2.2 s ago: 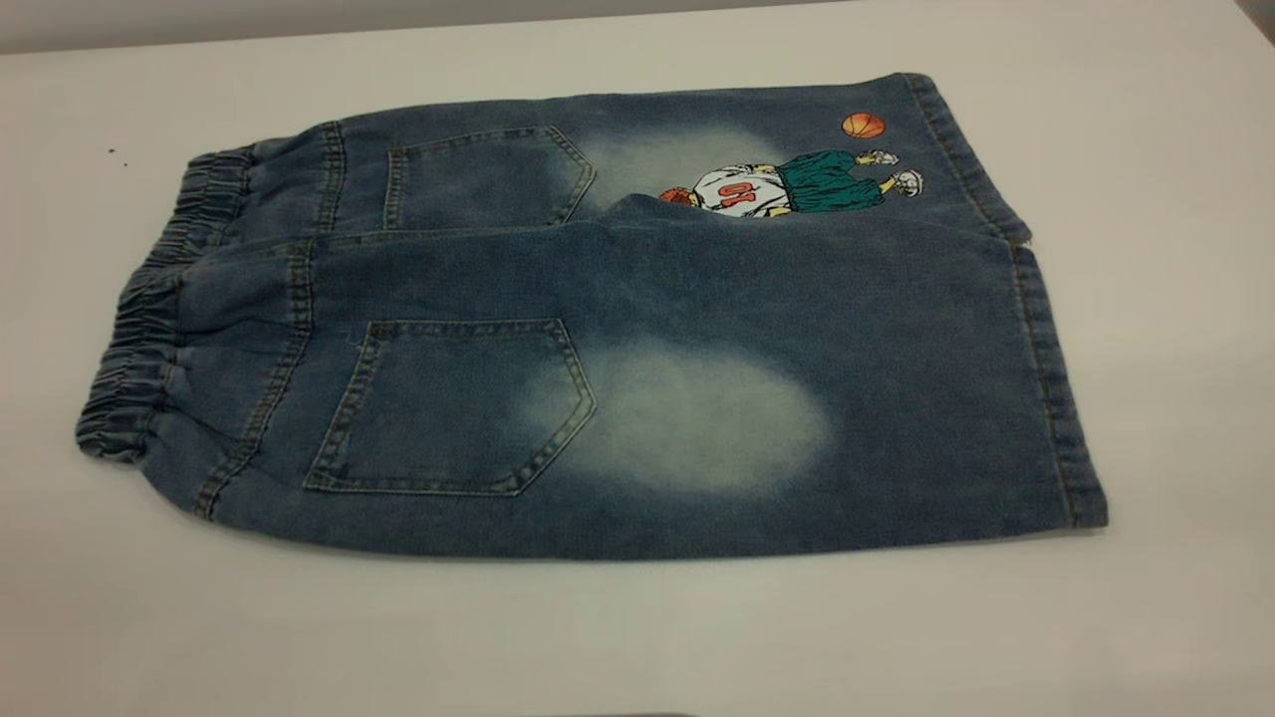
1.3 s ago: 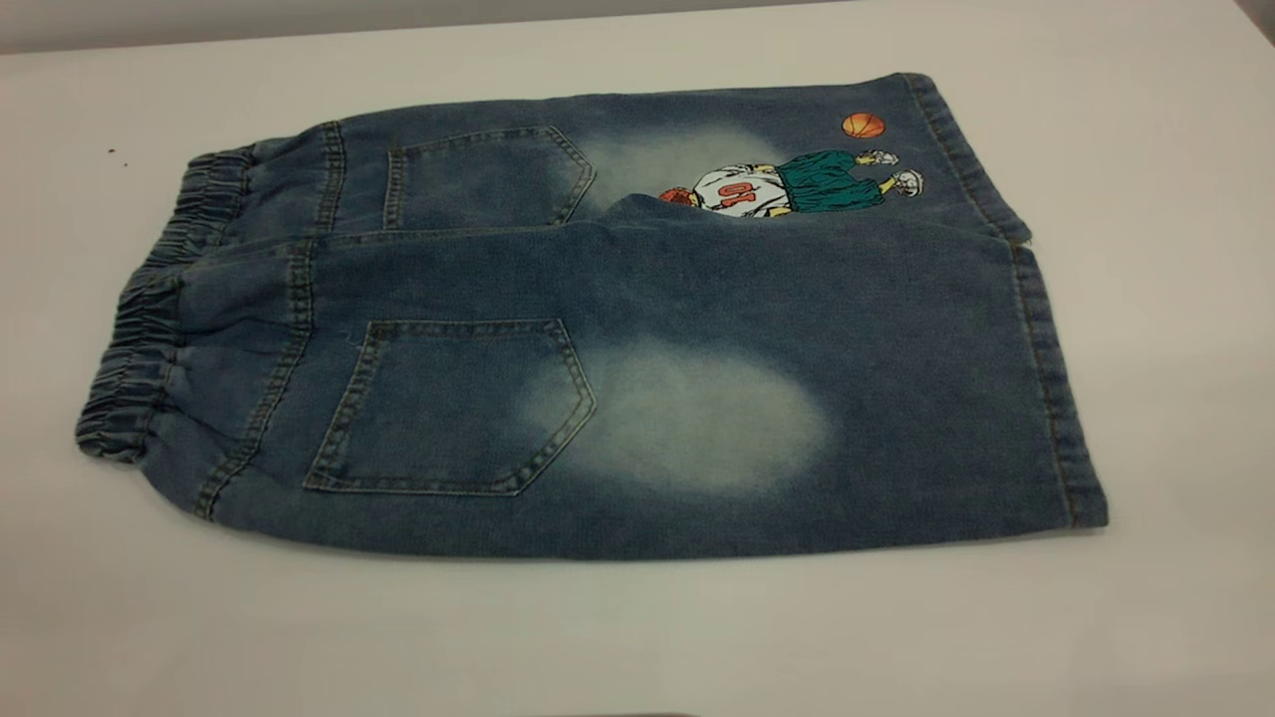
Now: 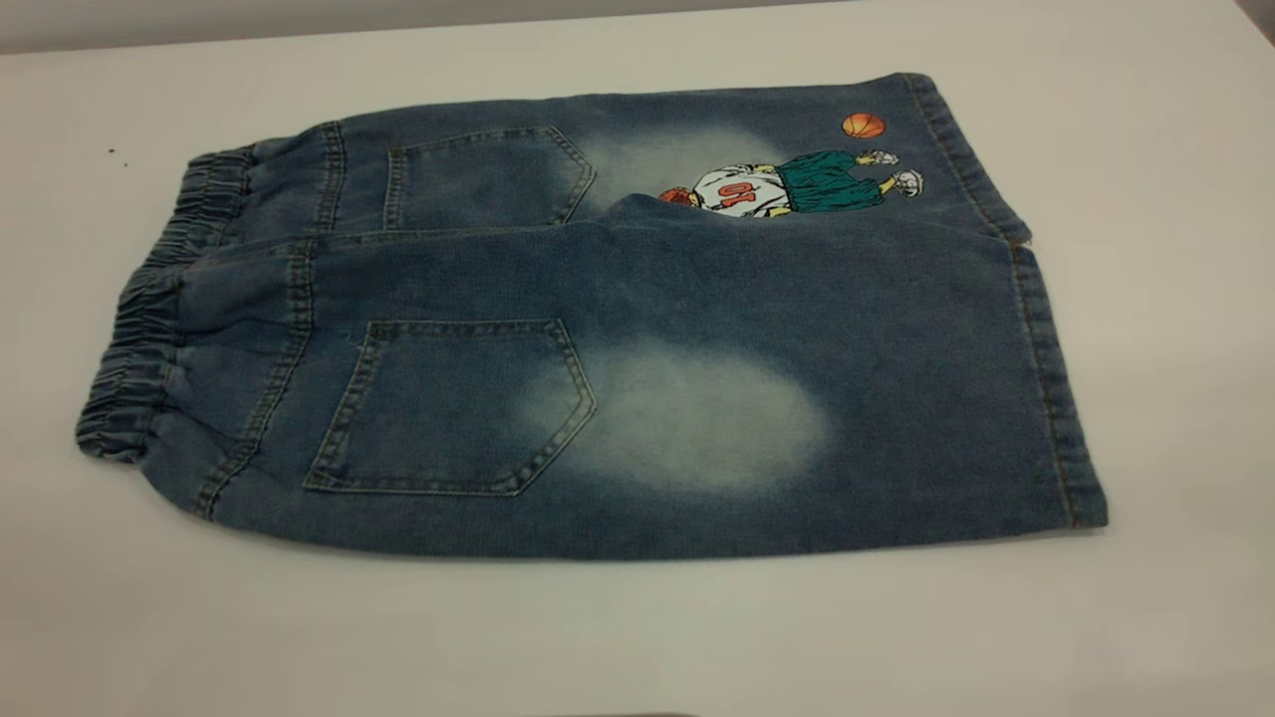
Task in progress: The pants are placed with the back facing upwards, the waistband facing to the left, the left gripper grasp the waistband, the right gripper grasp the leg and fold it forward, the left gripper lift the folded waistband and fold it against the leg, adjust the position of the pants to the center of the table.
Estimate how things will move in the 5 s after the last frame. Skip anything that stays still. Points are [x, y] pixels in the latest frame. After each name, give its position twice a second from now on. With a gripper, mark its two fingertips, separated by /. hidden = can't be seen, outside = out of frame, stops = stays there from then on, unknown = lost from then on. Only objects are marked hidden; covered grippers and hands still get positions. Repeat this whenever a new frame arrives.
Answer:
blue denim shorts: [614, 325] [614, 325] [614, 325] [614, 325] [614, 325] [614, 325] [613, 325] [608, 325] [598, 325] [590, 325] [586, 327]
left gripper: outside outside outside [78, 299]/[0, 319] [125, 373]/[21, 400] [168, 425]/[50, 456] [171, 419]/[100, 439] [147, 393]/[127, 402] [119, 362]/[107, 370] [102, 342]/[90, 350] [96, 331]/[84, 339]

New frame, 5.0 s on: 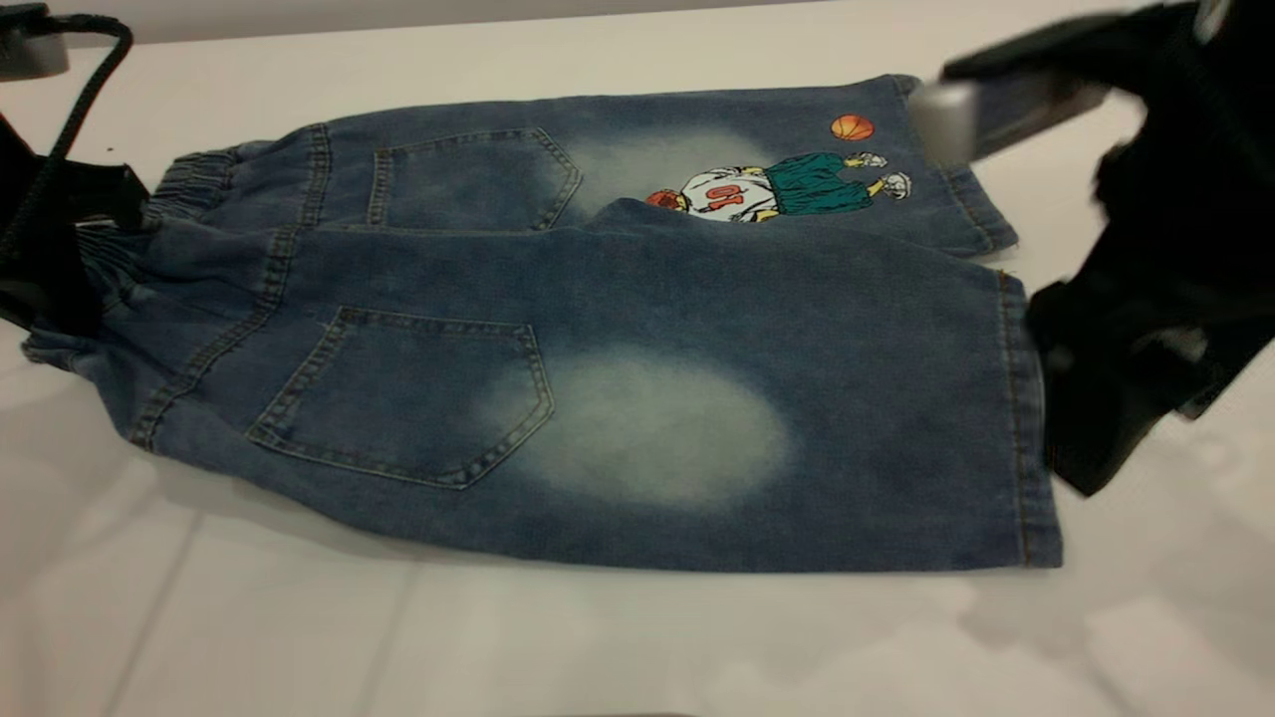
blue denim shorts: [586, 327] [586, 327] [586, 327] [565, 307] [544, 287] [525, 251] [550, 184] [558, 165] stops
left gripper: [96, 331]/[84, 339] [96, 331]/[84, 339] [96, 331]/[84, 339] [101, 294]/[88, 302] [106, 258]/[92, 265] [110, 194]/[96, 200] [145, 92]/[129, 101] [181, 54]/[165, 67] [190, 72]/[102, 105] [204, 64]/[101, 112] [226, 31]/[156, 89]
right gripper: [1076, 490]/[1187, 416] [1026, 568]/[1118, 499] [976, 572]/[1044, 518] [958, 444]/[1006, 413] [939, 317]/[968, 309] [918, 176]/[932, 186] outside outside outside outside [849, 22]/[950, 4]

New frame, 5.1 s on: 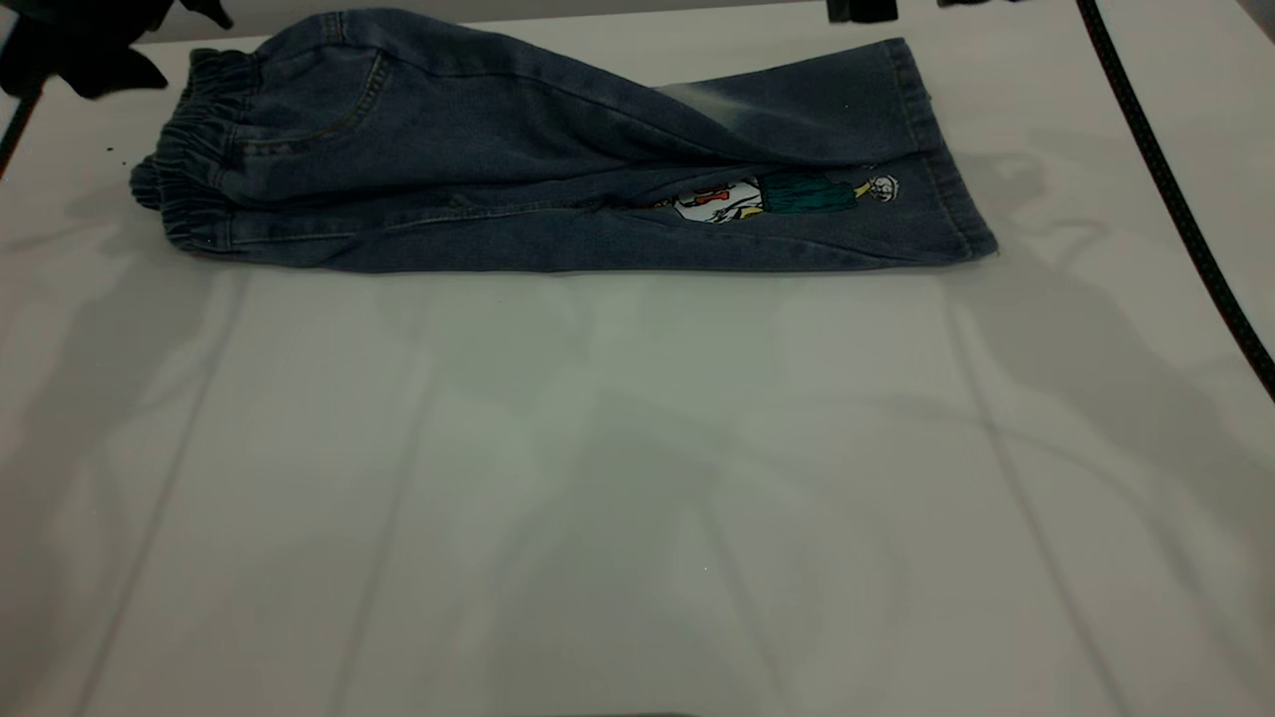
blue denim shorts: [554, 159] [554, 159] [554, 159] [562, 162] [567, 162] [573, 161] [571, 161] [565, 168] [584, 186] [633, 194] [703, 208]
left gripper: [229, 26]/[165, 86] [195, 84]/[98, 94] [183, 127]/[92, 133] [227, 154]/[147, 173] [244, 166]/[194, 183] [238, 161]/[221, 167] [228, 102]/[212, 108] [211, 14]/[195, 20] outside outside outside
right gripper: [849, 22]/[950, 4] [835, 26]/[954, 8] outside outside [567, 48]/[654, 26] [565, 92]/[650, 72] [547, 154]/[599, 146] [494, 223]/[519, 226] [434, 209]/[462, 213] outside outside

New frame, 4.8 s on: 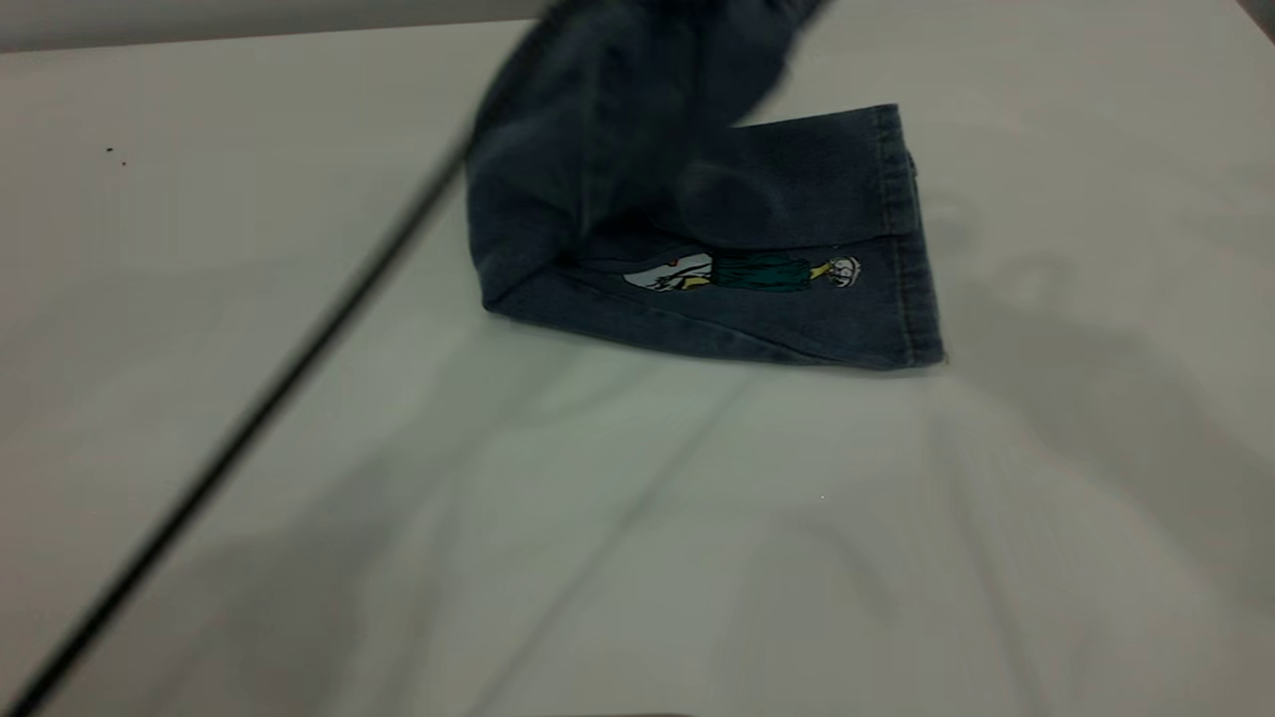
blue denim shorts: [689, 199] [724, 221] [731, 225] [730, 230] [722, 234] [714, 239] stops
left gripper: outside [904, 110]/[833, 76] [776, 125]/[704, 67] [753, 211]/[719, 202] outside outside outside outside outside outside outside

